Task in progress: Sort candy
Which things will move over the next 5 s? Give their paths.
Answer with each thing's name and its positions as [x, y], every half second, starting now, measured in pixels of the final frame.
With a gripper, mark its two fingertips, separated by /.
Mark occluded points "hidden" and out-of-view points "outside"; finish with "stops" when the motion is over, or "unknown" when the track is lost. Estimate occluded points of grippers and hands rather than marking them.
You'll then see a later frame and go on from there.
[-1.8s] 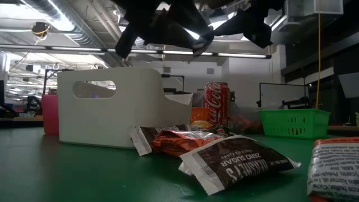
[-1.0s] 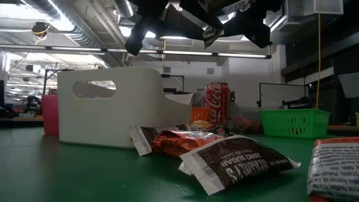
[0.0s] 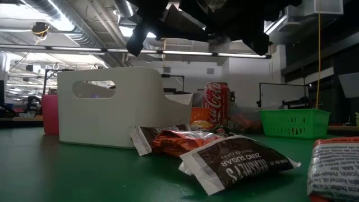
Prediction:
robot's left gripper: [214, 34]/[221, 26] [216, 36]/[228, 23] [226, 28]/[240, 8] outside outside outside [227, 0]/outside [227, 1]/outside [219, 15]/outside stops
robot's right gripper: [206, 32]/[209, 41] [212, 33]/[213, 36] [309, 21]/[306, 26] outside outside outside outside outside outside outside outside/[358, 112]

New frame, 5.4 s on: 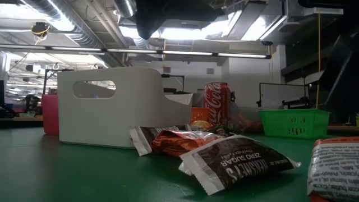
orange candy packet with white label: [340, 170] [339, 172] [333, 169] [343, 137] [290, 66] [259, 55] [255, 75] [252, 106] [248, 123] stops
robot's left gripper: [219, 15]/outside [219, 15]/outside [219, 15]/outside [219, 15]/outside [219, 15]/outside [219, 14]/outside [218, 12]/outside [214, 6]/outside outside outside outside
robot's right gripper: outside/[331, 110] outside/[339, 185] outside/[352, 192] outside [286, 23]/[282, 31] [250, 50]/[251, 49] [251, 73]/[254, 73] [254, 77]/[258, 75] stops

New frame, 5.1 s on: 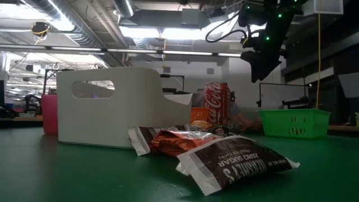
orange candy packet: [185, 143] [185, 143] [185, 143] [185, 143] [178, 140] [185, 139] [208, 115] [224, 94] [241, 72] [243, 90] [242, 117]
brown Hershey's packet: [235, 164] [235, 164] [235, 164] [235, 164] [236, 164] [236, 164] [240, 164] [242, 165] [245, 165] stops
robot's left gripper: outside outside [218, 58]/[200, 61] [208, 102]/[193, 112] [201, 141]/[183, 157] [197, 152]/[188, 159] [250, 90]/[247, 93] [278, 41]/[280, 41] [250, 65]/[251, 66] [238, 63]/[240, 64] [227, 68]/[235, 68]
robot's right gripper: [252, 77]/[259, 75] [252, 77]/[259, 75] [252, 77]/[259, 75] [252, 77]/[259, 75] [252, 77]/[259, 75] [252, 77]/[259, 75] [253, 69]/[259, 69] [257, 44]/[258, 51] [277, 23]/[272, 32] outside/[283, 10] outside/[285, 6]

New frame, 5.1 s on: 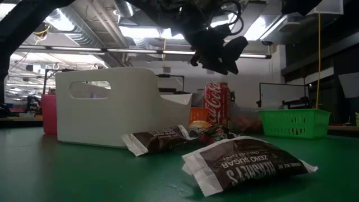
brown Hershey's packet: [246, 165] [246, 165] [246, 165] [246, 165] [246, 165] [246, 152] [261, 104] [280, 47] [292, 13] hidden hidden
robot's left gripper: [228, 68]/[236, 67] [212, 43]/[219, 40] outside outside [146, 25]/[150, 18] [148, 29]/[152, 20] [151, 26]/[154, 16] [151, 26]/[154, 16] [150, 15]/[153, 1] [147, 8]/outside [147, 8]/outside
robot's right gripper: outside/[285, 8] outside/[277, 6] outside/[258, 31] [324, 11]/[263, 51] [309, 73]/[255, 85] [300, 181]/[253, 161] [287, 180]/[263, 169] [300, 132]/[294, 131] outside outside outside

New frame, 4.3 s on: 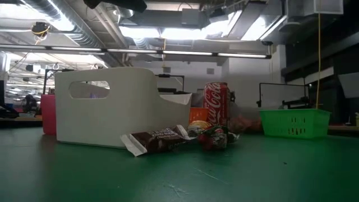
red wrapped truffle: [214, 138] [214, 138] [214, 138] [214, 138] [214, 138] [214, 138] [214, 138] [214, 138] [215, 138] [232, 125] [259, 102]
robot's left gripper: [147, 8]/outside [147, 8]/outside [147, 8]/outside [147, 8]/outside [147, 8]/outside [147, 8]/outside outside outside stops
robot's right gripper: outside outside outside outside outside [277, 26]/[259, 31] [237, 78]/[214, 75] [217, 129]/[201, 119] [231, 150]/[214, 140] [231, 140]/[224, 137] [267, 68]/[260, 68]

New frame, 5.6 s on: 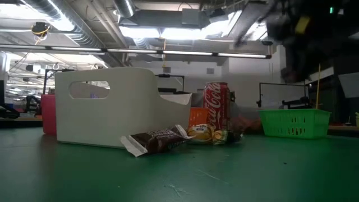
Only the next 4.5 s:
brown Hershey's packet: [157, 140] [157, 140] [157, 140] [157, 140] [157, 140] [157, 140] [157, 140] [157, 138] [157, 137] [206, 91]
red wrapped truffle: [293, 75] [299, 97] [296, 130] stops
robot's right gripper: [296, 77]/[292, 75] [305, 96]/[302, 93] [309, 93]/[301, 87] [267, 65]/[264, 69] [226, 21]/[219, 34] [201, 42]/[196, 53] [182, 103]/[178, 105] [183, 154]/[178, 148] [181, 151]/[180, 150] [238, 88]/[237, 88]

